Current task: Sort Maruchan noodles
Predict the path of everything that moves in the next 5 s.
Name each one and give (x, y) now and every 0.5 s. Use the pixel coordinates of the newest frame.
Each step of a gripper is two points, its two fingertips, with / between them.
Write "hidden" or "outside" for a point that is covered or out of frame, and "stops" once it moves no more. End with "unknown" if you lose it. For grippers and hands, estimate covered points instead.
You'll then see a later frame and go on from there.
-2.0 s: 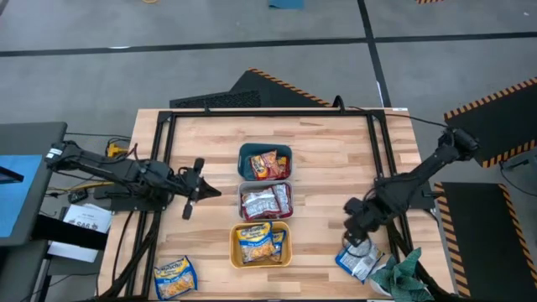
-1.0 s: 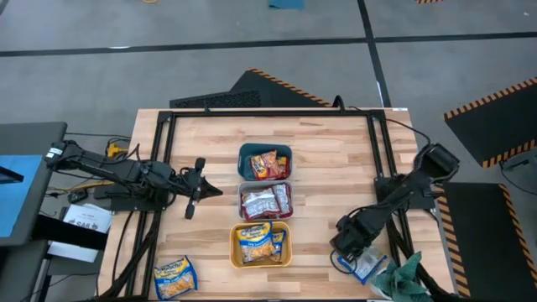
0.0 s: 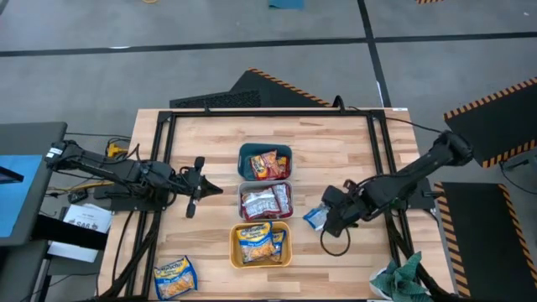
blue and white noodle packet: (323, 217) (296, 228) (277, 245) stops
robot's left gripper: (223, 191)/(223, 191) (223, 189)/(223, 189) (223, 189)/(223, 189) (223, 189)/(223, 189) (223, 189)/(223, 189) (223, 189)/(223, 189) (223, 188)/(223, 188) (223, 187)/(223, 187) (226, 190)/(226, 190) (226, 224)/(223, 233) (180, 269)/(183, 280)
robot's right gripper: (330, 211)/(330, 211) (304, 218)/(304, 218) (280, 237)/(280, 237) (282, 243)/(281, 242) (279, 236)/(278, 228) (297, 217)/(295, 204) (312, 206)/(313, 196) (302, 186)/(304, 176) stops

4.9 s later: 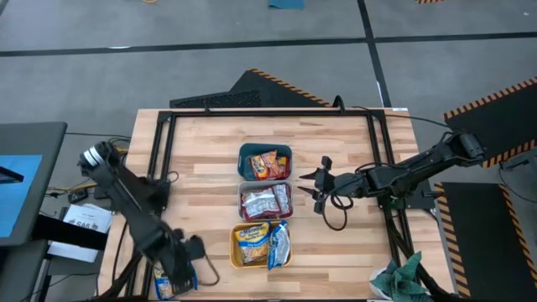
blue and yellow Maruchan noodle packet: (175, 279) (175, 279) (175, 279) (175, 276) (175, 274) (190, 245) (201, 236) (212, 226) (220, 221) (224, 219) (221, 214)
robot's left gripper: (188, 264)/(190, 275) (182, 258)/(186, 268) (181, 257)/(185, 267) (184, 259)/(187, 269) (189, 260)/(189, 260) (200, 235)/(200, 235) (210, 230)/(210, 230) (213, 215)/(213, 215) (217, 214)/(217, 223) (223, 209)/(222, 221) (209, 208)/(210, 208)

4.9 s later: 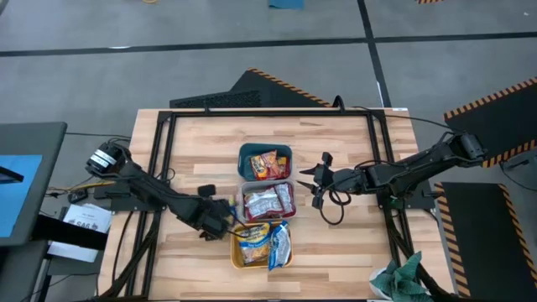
blue and yellow Maruchan noodle packet: (222, 217) (216, 201) (243, 221) (248, 233) (254, 244) stops
robot's left gripper: (215, 210)/(215, 211) (217, 199)/(217, 199) (245, 221)/(245, 221) (251, 242)/(251, 242) (251, 233)/(251, 242) (234, 189)/(236, 195) (232, 175)/(232, 175) (218, 183)/(218, 183) stops
robot's right gripper: (298, 182)/(300, 172) (298, 182)/(301, 172) (298, 182)/(301, 173) (298, 182)/(301, 173) (298, 182)/(301, 172) (298, 182)/(301, 172) (299, 182)/(301, 173) (300, 183)/(302, 173) (311, 178)/(311, 177) (322, 172)/(322, 172) (328, 168)/(329, 168)

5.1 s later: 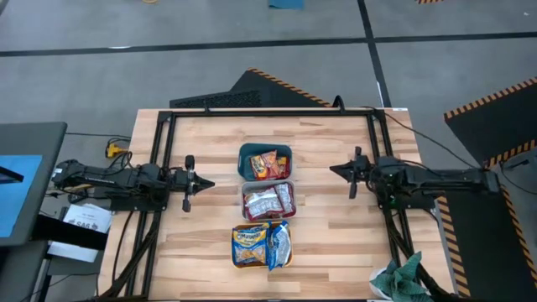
robot's right gripper: (330, 169)/(330, 168) (333, 168)/(333, 168) (333, 169)/(333, 169) (333, 170)/(333, 169) (333, 170)/(333, 169) (333, 170)/(333, 169) (336, 166)/(337, 164) (336, 175)/(336, 173) stops

